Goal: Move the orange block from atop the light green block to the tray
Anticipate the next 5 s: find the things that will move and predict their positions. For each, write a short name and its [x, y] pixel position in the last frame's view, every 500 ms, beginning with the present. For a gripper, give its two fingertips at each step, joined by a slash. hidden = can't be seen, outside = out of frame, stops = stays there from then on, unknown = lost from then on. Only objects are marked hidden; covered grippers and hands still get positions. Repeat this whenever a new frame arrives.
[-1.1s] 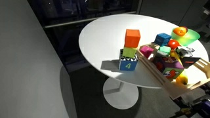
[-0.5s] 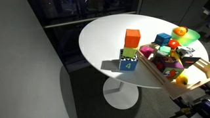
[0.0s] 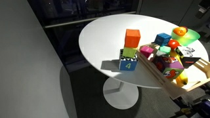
orange block: [132, 38] [132, 38] [132, 38] [132, 38] [132, 38] [132, 38] [132, 38] [132, 38] [132, 38] [132, 38] [131, 32]
gripper: outside/[199, 18] [205, 8]/[189, 14] [189, 9]/[178, 16] [177, 11]/[171, 20] [167, 12]/[163, 22] [157, 18]/[157, 29] [148, 24]/[151, 36] [139, 26]/[143, 38] [136, 28]/[139, 40] [135, 33]/[137, 42] [133, 29]/[134, 36]

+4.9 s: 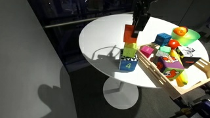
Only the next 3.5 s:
orange block: [131, 34] [134, 24] [146, 21] [159, 26] [172, 31] [181, 38] [178, 54] [178, 54]
gripper: [134, 31]/[134, 37] [139, 21]/[137, 27] [151, 19]/[149, 24] [163, 23]/[161, 28] [180, 27]/[177, 33] [190, 31]/[187, 37] [200, 24]/[196, 33] outside

